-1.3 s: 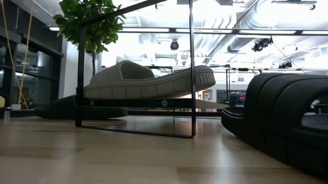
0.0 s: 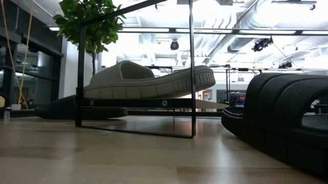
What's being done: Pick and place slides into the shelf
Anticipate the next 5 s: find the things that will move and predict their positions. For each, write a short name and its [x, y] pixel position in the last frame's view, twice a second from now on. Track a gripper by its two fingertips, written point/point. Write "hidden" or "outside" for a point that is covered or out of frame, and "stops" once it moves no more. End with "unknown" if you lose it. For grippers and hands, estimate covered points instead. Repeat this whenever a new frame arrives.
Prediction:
white slide sandal: hidden hidden hidden hidden hidden [213, 1] [203, 19] [194, 36] [184, 54] [180, 57] [176, 59]
robot's right gripper: outside outside outside outside outside outside [216, 3]/[215, 7] [207, 23]/[207, 28] [197, 47]/[197, 50] [193, 58]/[193, 61] [188, 55]/[189, 59]

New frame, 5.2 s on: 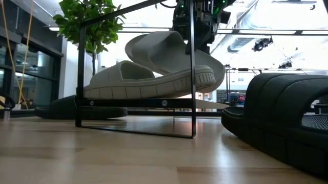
white slide sandal: [174, 60] [176, 60] [178, 60] [176, 52] [174, 43] [174, 39] [173, 40] [168, 43] [165, 53] [167, 57] [170, 60]
robot's left gripper: outside outside outside outside [143, 17]/[147, 3] [151, 7]/outside [151, 5]/[151, 3] [151, 5]/[151, 5] [152, 14]/[152, 14] [154, 28]/[154, 28] [158, 28]/[158, 28]
robot's right gripper: [187, 56]/[188, 59] [192, 58]/[192, 61] [194, 56]/[194, 60] [193, 53]/[192, 56] [188, 37]/[188, 41] [188, 37]/[187, 41] [187, 37]/[186, 42] [186, 25]/[185, 36] outside/[199, 9] outside outside

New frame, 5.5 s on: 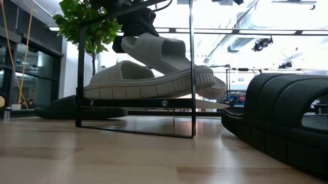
white slide sandal: [172, 63] [171, 65] [171, 64] [171, 68] [172, 71] [174, 73] [172, 77] [170, 81] [169, 84] stops
robot's left gripper: [156, 29]/[156, 29] [155, 30]/[155, 30] [154, 28]/[154, 28] [153, 37]/[153, 37] [156, 38]/[156, 38] [156, 41]/[156, 41] [155, 48]/[155, 48] [153, 57]/[153, 57] [144, 67]/[144, 67] stops

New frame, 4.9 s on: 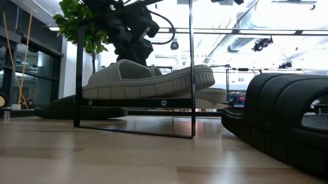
robot's left gripper: [145, 70]/[146, 69] [143, 72]/[144, 71] [143, 76]/[145, 74] [144, 77]/[151, 69] [139, 81]/[147, 72] [135, 73]/[143, 64] [122, 45]/[128, 34] [111, 12]/outside outside outside outside
robot's right gripper: outside/[211, 1] outside/[208, 7] outside/[208, 7] outside/[208, 7] outside/[208, 7] outside/[209, 8] [224, 4]/[224, 13] [250, 7]/[244, 24] [270, 13]/[262, 35] [296, 27]/[283, 54] [302, 45]/[290, 71]

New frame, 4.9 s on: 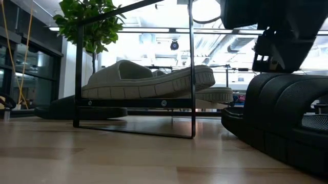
black slide sandal: [290, 123] [290, 123] [290, 123] [291, 124] [292, 124] [292, 99] [293, 44] [300, 44] [288, 17] [267, 4] [241, 1]
robot's right gripper: [305, 42]/[292, 69] [290, 56]/[279, 78] [301, 74]/[288, 94] [315, 75]/[301, 94] [306, 79]/[305, 80] [308, 64]/[308, 64] outside outside outside outside outside

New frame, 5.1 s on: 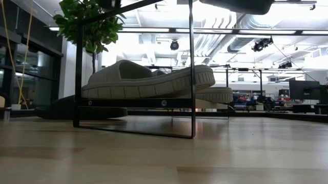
black slide sandal: [236, 0] [218, 0] [214, 0] [211, 0] [209, 0] [206, 0] [204, 0] [203, 0] [202, 0] [200, 0] hidden
robot's left gripper: outside outside outside outside [178, 5]/outside outside outside outside outside outside outside

